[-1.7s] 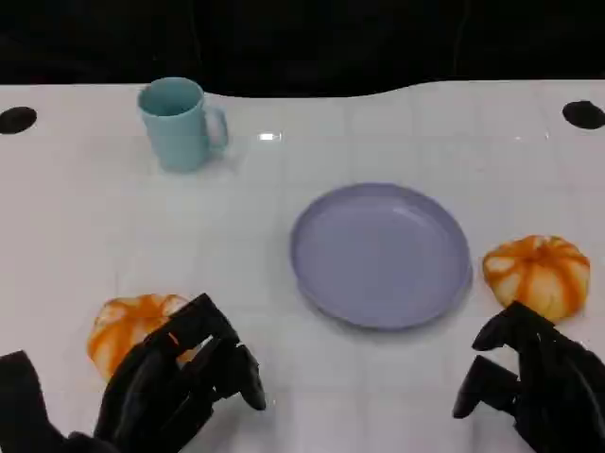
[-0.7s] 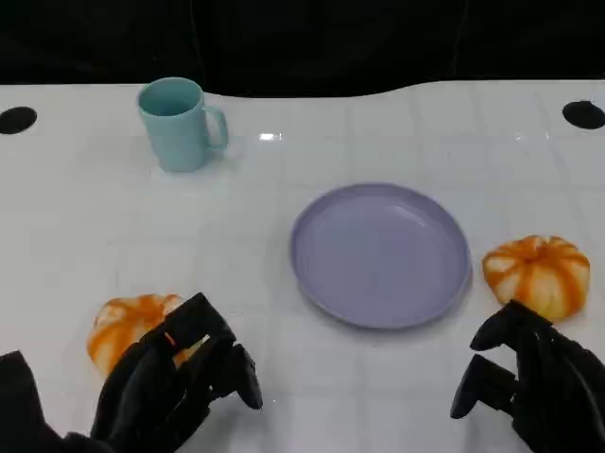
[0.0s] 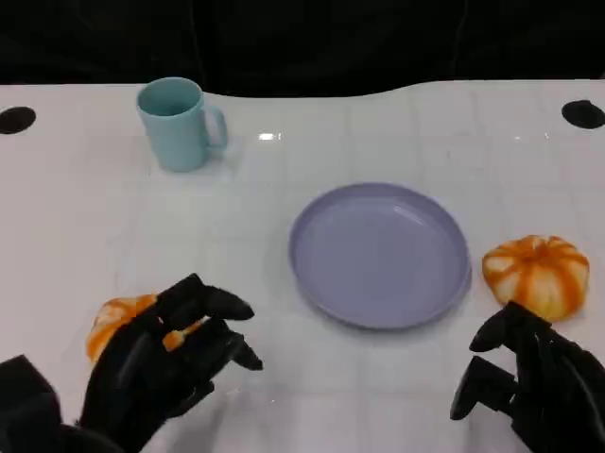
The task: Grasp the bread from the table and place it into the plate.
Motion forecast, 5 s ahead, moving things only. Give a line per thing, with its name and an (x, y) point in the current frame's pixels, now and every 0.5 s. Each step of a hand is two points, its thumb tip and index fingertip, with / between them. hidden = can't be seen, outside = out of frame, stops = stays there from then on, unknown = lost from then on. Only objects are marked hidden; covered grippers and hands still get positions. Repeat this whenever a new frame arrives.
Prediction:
left robot hand: (243, 339)/(253, 315) (245, 344)/(252, 293) (246, 349)/(250, 272) (248, 355)/(249, 250) (233, 370)/(243, 245) (217, 371)/(236, 245) (195, 373)/(227, 256) (172, 375)/(212, 269) (156, 375)/(193, 280) (148, 379)/(184, 290) (145, 383)/(181, 298)

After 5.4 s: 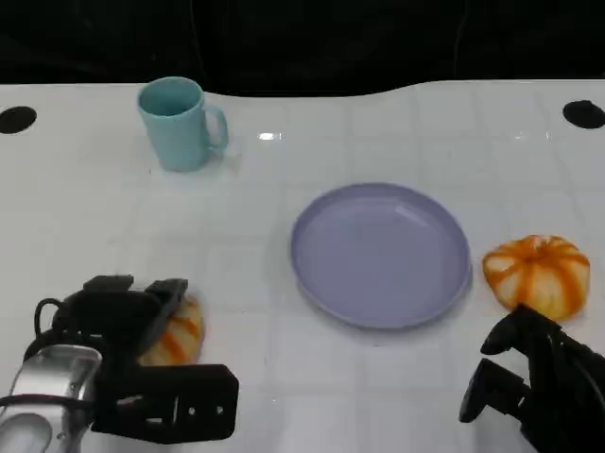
orange striped bread roll: (147, 337) (150, 334) (154, 331) (159, 314) (176, 273) (209, 245) (251, 225) (292, 205) (324, 210) (356, 214) (371, 221)
left robot hand: (147, 380)/(181, 302) (157, 371)/(181, 304) (167, 361)/(180, 307) (179, 348)/(183, 297) (200, 311)/(197, 259) (230, 282)/(227, 229) (266, 263)/(267, 208) (302, 243)/(307, 187) (333, 245)/(341, 192) (363, 247)/(375, 196) (378, 253)/(396, 199)

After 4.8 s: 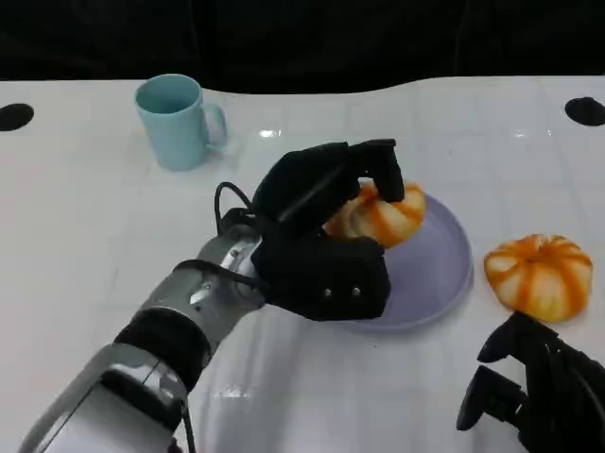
orange striped bread roll: (375, 217) (365, 227) (366, 239) (368, 244) stops
left robot hand: (381, 248)/(395, 199) (374, 260)/(398, 199) (373, 265)/(400, 178) (389, 254)/(407, 148) (374, 250)/(389, 152) (357, 254)/(382, 185) (328, 260)/(349, 255) (293, 270)/(311, 328) (269, 296)/(287, 363) (259, 324)/(280, 387) (248, 352)/(273, 412)

